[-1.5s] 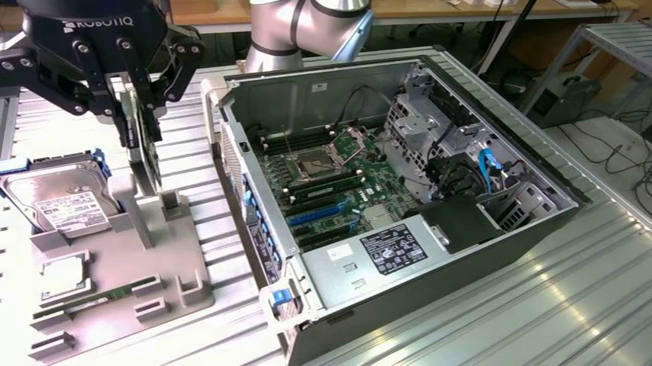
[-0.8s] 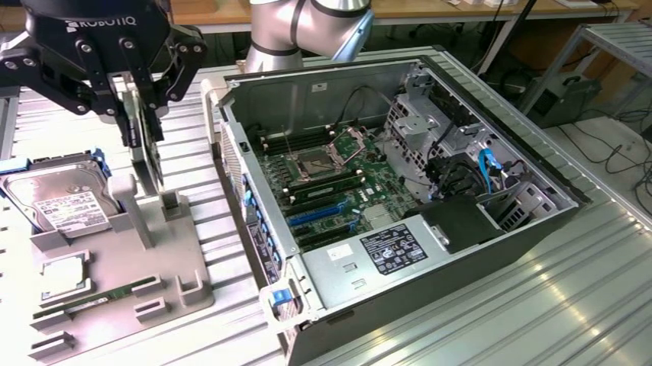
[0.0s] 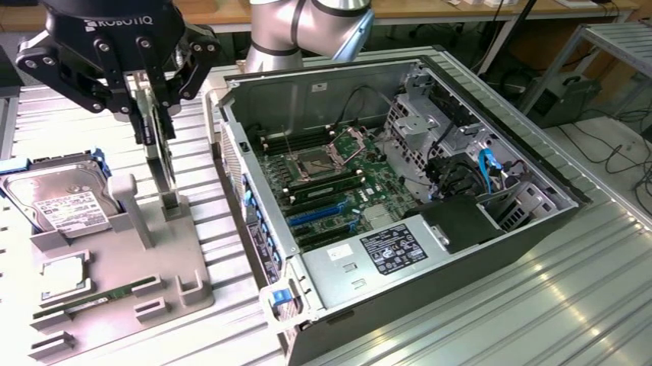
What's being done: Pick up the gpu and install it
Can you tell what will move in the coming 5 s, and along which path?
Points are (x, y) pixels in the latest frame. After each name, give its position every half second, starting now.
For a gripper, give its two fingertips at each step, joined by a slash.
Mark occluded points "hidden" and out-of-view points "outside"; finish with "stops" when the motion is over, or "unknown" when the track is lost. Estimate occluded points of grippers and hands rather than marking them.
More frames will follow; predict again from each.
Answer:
graphics card: (156, 139) (172, 136) (189, 133) (205, 131) (222, 128) (251, 122) (275, 118) (285, 116) (293, 115) (303, 113) (313, 111)
gripper: (168, 134)/(147, 138) (173, 133)/(153, 137) (182, 132)/(163, 135) (189, 131)/(170, 134) (214, 126)/(196, 130) (261, 118)/(245, 121) (278, 116)/(262, 118) (287, 114)/(272, 117) (295, 113)/(279, 116) (306, 111)/(291, 114) (314, 110)/(299, 113)

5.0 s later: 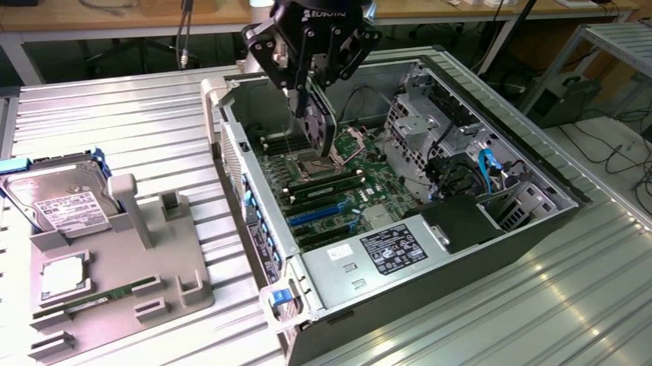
graphics card: (313, 111) (321, 109) (330, 107) (338, 106) (347, 104) (357, 103) (365, 101) (373, 100) stops
gripper: (314, 110)/(299, 113) (324, 108)/(309, 111) (333, 107)/(319, 110) (340, 106)/(326, 108) (347, 105)/(334, 107) (356, 104)/(343, 106) (363, 102)/(350, 105) (372, 101)/(359, 104) stops

